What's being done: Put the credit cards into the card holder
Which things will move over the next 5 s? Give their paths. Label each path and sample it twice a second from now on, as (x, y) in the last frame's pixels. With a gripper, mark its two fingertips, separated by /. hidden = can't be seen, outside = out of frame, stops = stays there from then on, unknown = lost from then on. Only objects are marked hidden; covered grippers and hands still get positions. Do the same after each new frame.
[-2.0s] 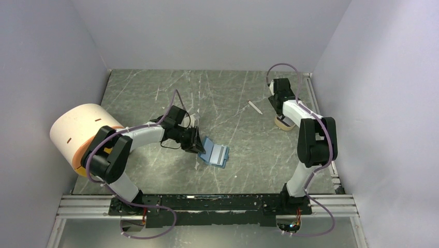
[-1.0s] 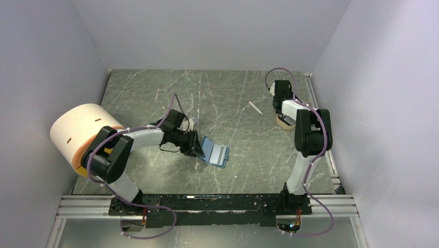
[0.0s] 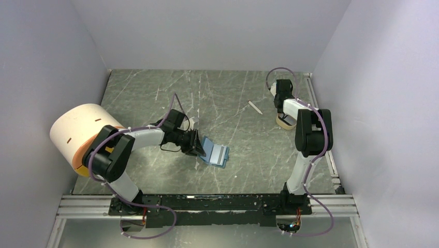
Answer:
robot's right gripper: (294, 109)/(298, 106) (292, 110)/(298, 105) (293, 111)/(300, 105) (295, 110)/(299, 106) (292, 108)/(300, 102) (291, 113)/(299, 107) (295, 110)/(300, 106) (296, 108)/(301, 104) (296, 110)/(297, 109) (290, 113)/(291, 113) (293, 111)/(301, 105)

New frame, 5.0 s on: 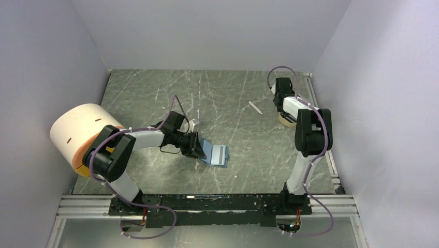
tan tray of cards: (289, 116) (290, 114) (291, 113) (292, 112) (292, 112) (292, 112) (292, 112) (292, 112) (296, 109) stops
black credit card: hidden hidden hidden hidden hidden hidden hidden hidden (249, 90) (239, 109) (226, 130)
robot's right gripper: (293, 112)/(301, 105) (297, 109)/(302, 104) (298, 107)/(301, 103) (297, 107)/(302, 103) (299, 105)/(303, 101) (299, 105)/(303, 101) (300, 101)/(302, 100) (288, 101)/(288, 101) (262, 92)/(262, 92) (237, 110)/(237, 110) (221, 140)/(222, 140)

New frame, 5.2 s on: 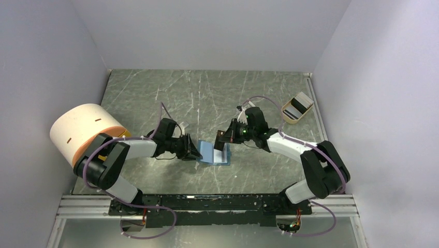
black credit card: (220, 140) (218, 145) (217, 147) (216, 150) (214, 153) (215, 154) (217, 153) stops
robot's right gripper: (220, 140)/(220, 140) (218, 144)/(218, 144) (216, 146)/(216, 146) (215, 149)/(215, 149) (214, 154)/(214, 154) (212, 153)/(214, 153) (215, 151)/(217, 151) (215, 152)/(217, 152) (214, 153)/(215, 153) (212, 152)/(213, 152) (215, 146)/(219, 148)

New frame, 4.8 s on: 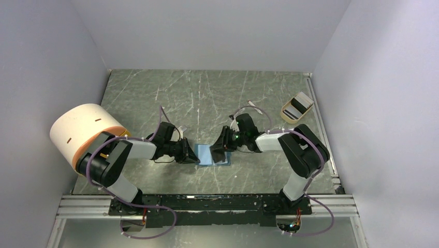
blue card holder: (213, 155) (213, 155) (213, 155) (213, 155) (214, 156) (215, 155) (218, 155) (220, 155) (223, 154) stops
robot's left gripper: (199, 162)/(200, 161) (199, 162)/(200, 161) (199, 162)/(200, 162) (200, 162)/(200, 162) (201, 163)/(201, 162) (202, 164)/(202, 164) (203, 165)/(203, 165) (203, 165)/(203, 165) (206, 161)/(209, 158) (208, 157)/(210, 154) (211, 154)/(211, 154)
robot's right gripper: (213, 148)/(216, 149) (217, 147)/(221, 148) (218, 149)/(219, 149) (216, 150)/(217, 150) (216, 149)/(216, 150) (214, 149)/(214, 149) (213, 148)/(216, 149) (219, 147)/(224, 148) stops

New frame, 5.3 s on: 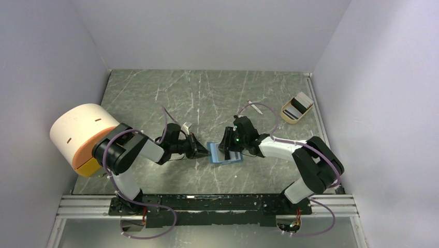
black credit card: (224, 153) (220, 153) (218, 153) (218, 153) (213, 154) (213, 154) (213, 153) (214, 153) (215, 152) (217, 153) (225, 155)
robot's right gripper: (219, 147)/(227, 148) (214, 148)/(220, 150) (216, 148)/(222, 150) (218, 149)/(225, 150) (214, 154)/(218, 154) (218, 152)/(223, 153) (225, 152)/(229, 152) stops

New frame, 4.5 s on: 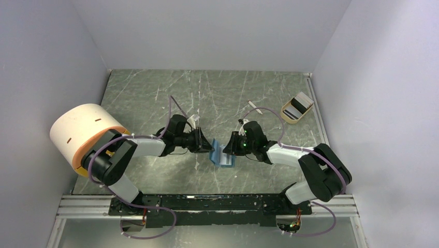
blue card holder: (222, 154) (220, 154) (220, 154) (220, 155) (219, 156) (218, 156) (217, 155) (214, 153) stops
tan tray of cards: (297, 108) (297, 108) (297, 108) (296, 108) (295, 109) (294, 110) (288, 115) (280, 120) (276, 123) stops
black credit card: (217, 153) (225, 156) (226, 155) (225, 157) (225, 159) (224, 159) (223, 158) (220, 156) stops
robot's left gripper: (213, 150)/(214, 150) (210, 153)/(212, 152) (212, 152)/(212, 151) (211, 152)/(211, 152) (210, 152)/(211, 152) (210, 153)/(210, 153) (209, 153)/(210, 153) (205, 150)/(205, 150) stops
robot's right gripper: (224, 151)/(228, 151) (225, 152)/(229, 152) (231, 146)/(240, 146) (262, 109)/(278, 112) (278, 111)/(294, 113) (274, 114)/(287, 116) (267, 118)/(280, 119) (253, 126)/(265, 126) (252, 123)/(268, 124) (269, 109)/(287, 107) (269, 120)/(287, 114)

